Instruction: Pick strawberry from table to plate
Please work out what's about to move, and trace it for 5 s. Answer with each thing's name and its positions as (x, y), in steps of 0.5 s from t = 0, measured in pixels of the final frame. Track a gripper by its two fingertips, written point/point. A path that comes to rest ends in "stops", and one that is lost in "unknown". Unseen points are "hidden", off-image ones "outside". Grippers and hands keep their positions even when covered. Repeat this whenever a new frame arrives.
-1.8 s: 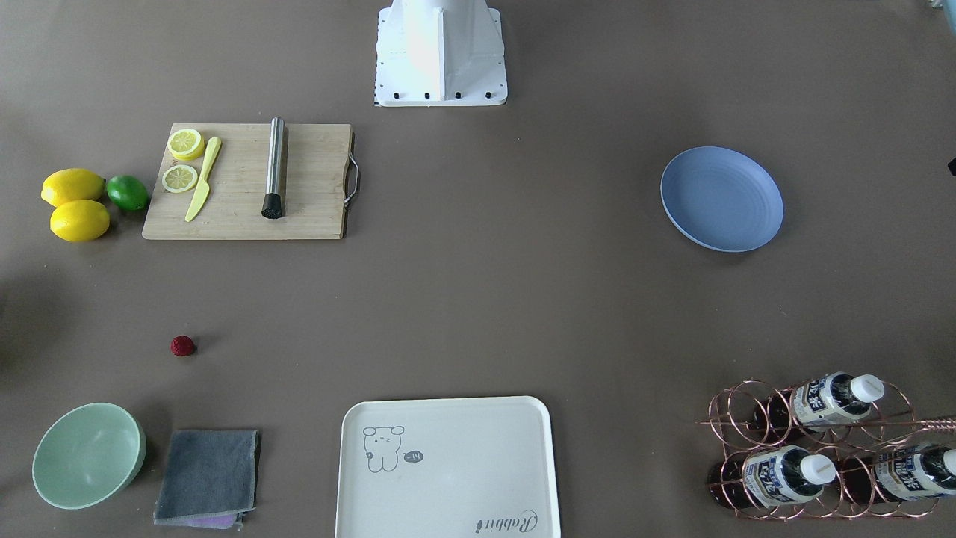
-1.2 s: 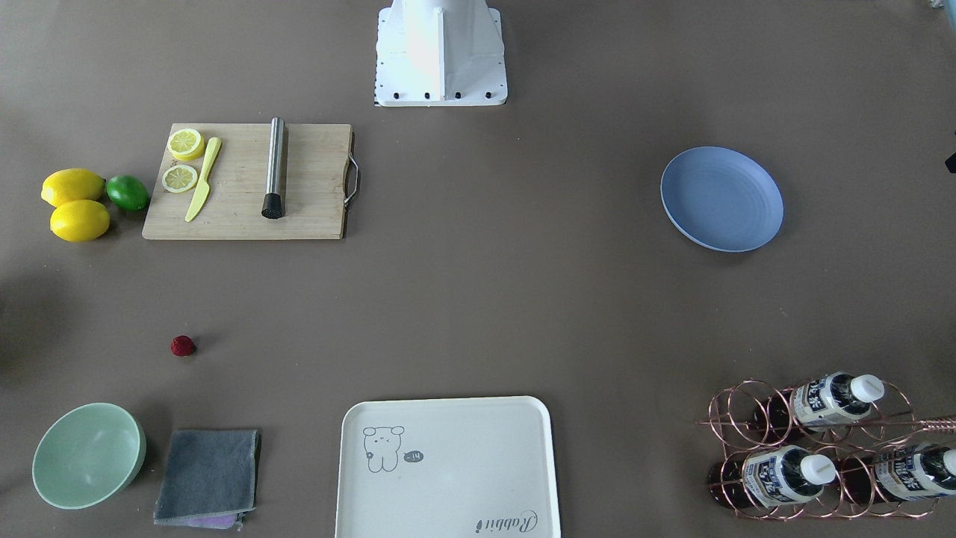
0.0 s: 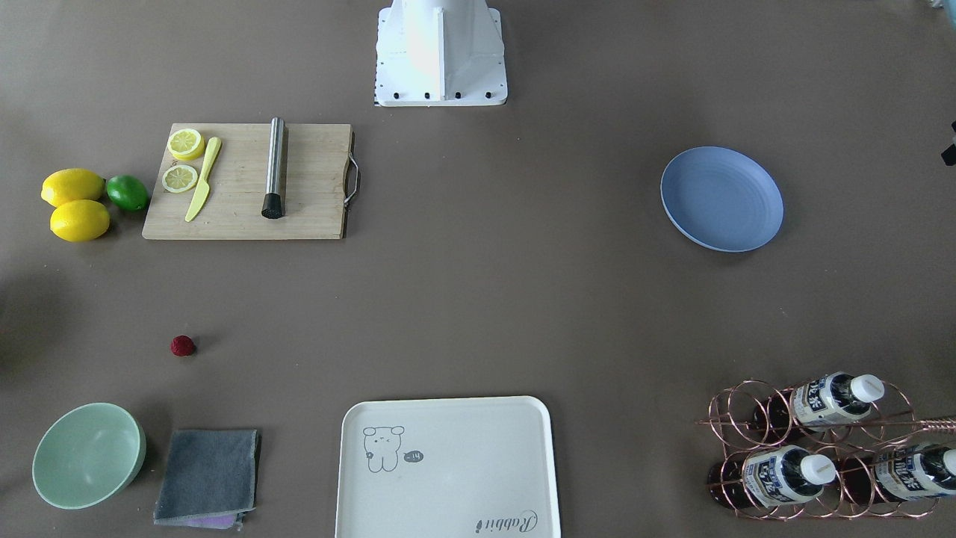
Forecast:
blue plate: (721, 199) (721, 199) (721, 199) (721, 199) (721, 199) (721, 199) (721, 199) (721, 199) (723, 202) (724, 205) (689, 209)
robot's left gripper: outside/(948, 162) outside/(942, 145) outside/(950, 144) outside/(949, 144) (953, 177)/(902, 167) (859, 213)/(812, 207) (810, 217)/(773, 212) (792, 211)/(759, 206) (787, 212)/(765, 209) (780, 212)/(772, 212) (759, 204)/(757, 203)

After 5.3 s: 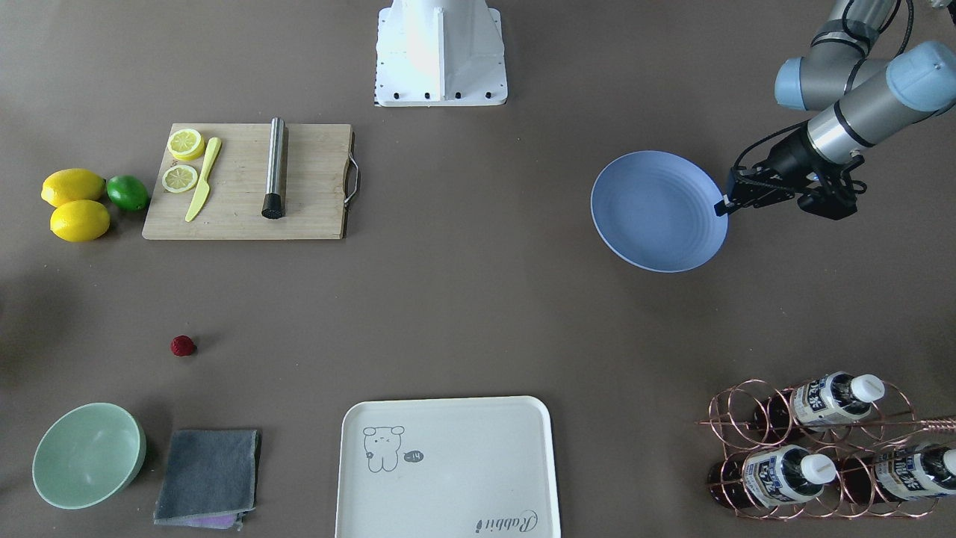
blue plate: (659, 211) (544, 237) (503, 250) (471, 261) (453, 268) stops
red strawberry: (182, 345) (182, 345) (182, 345) (182, 345) (182, 345) (182, 345) (182, 345) (182, 345) (182, 345) (184, 345) (207, 336)
robot's left gripper: (723, 211)/(721, 211) (610, 233)/(608, 233) (536, 242)/(534, 242) (520, 258)/(518, 258) (522, 257)/(510, 257) (554, 248)/(522, 248) (650, 233)/(619, 231) (758, 224)/(727, 218) (771, 222)/(740, 216) stops
robot's right gripper: outside outside outside outside outside (33, 253)/outside (132, 284)/(71, 296) (202, 319)/(147, 329) (216, 327)/(167, 337) (208, 341)/(167, 350) (208, 345)/(188, 350)

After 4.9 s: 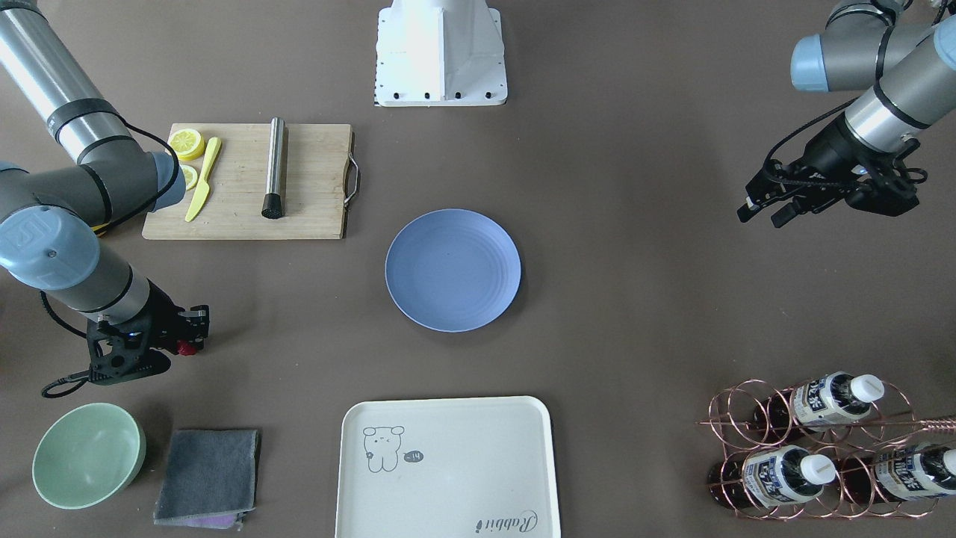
red strawberry: (185, 345) (303, 297) (412, 253) (445, 256) stops
robot's left gripper: (773, 224)/(741, 218) (777, 222)/(745, 217) (777, 224)/(746, 219) (779, 224)/(748, 219) (779, 223)/(747, 219) (777, 222)/(744, 217) (779, 188)/(744, 181) (844, 182)/(803, 174) outside/(929, 163) outside outside
robot's right gripper: (202, 345)/(182, 350) (310, 309)/(291, 312) (425, 255)/(407, 257) (455, 258)/(438, 259) (458, 255)/(441, 256) (470, 252)/(428, 255) (376, 266)/(321, 272) (149, 275)/(84, 290) outside outside outside

